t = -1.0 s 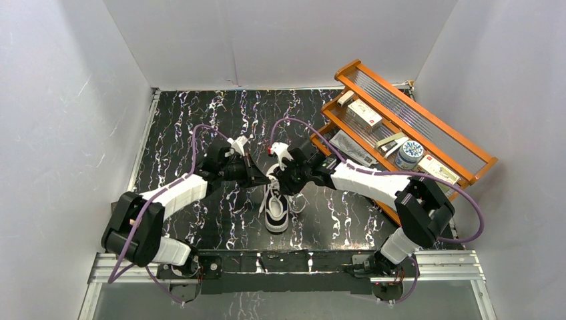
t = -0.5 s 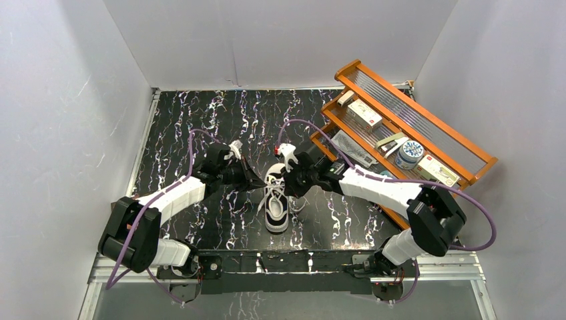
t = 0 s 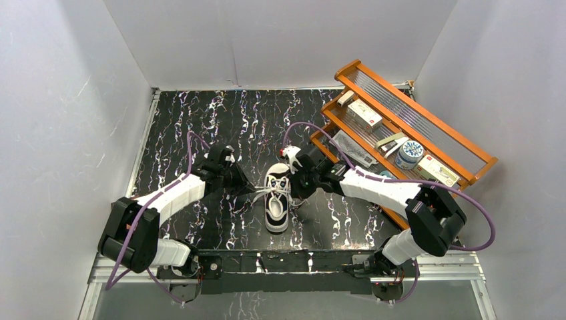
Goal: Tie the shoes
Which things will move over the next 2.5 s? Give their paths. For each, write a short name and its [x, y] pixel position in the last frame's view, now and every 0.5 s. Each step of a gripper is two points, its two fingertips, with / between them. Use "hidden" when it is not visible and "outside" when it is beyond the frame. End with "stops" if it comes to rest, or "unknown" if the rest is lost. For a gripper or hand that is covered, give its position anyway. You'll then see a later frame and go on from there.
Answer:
robot's left gripper: [254, 189]/[254, 189] [249, 190]/[250, 190] [247, 196]/[248, 195] [239, 205]/[239, 204] [224, 177]/[237, 169] [195, 94]/[215, 91]
robot's right gripper: [292, 195]/[292, 195] [299, 195]/[299, 195] [301, 198]/[301, 198] [313, 204]/[313, 204] [303, 174]/[326, 165] [351, 111]/[381, 108]

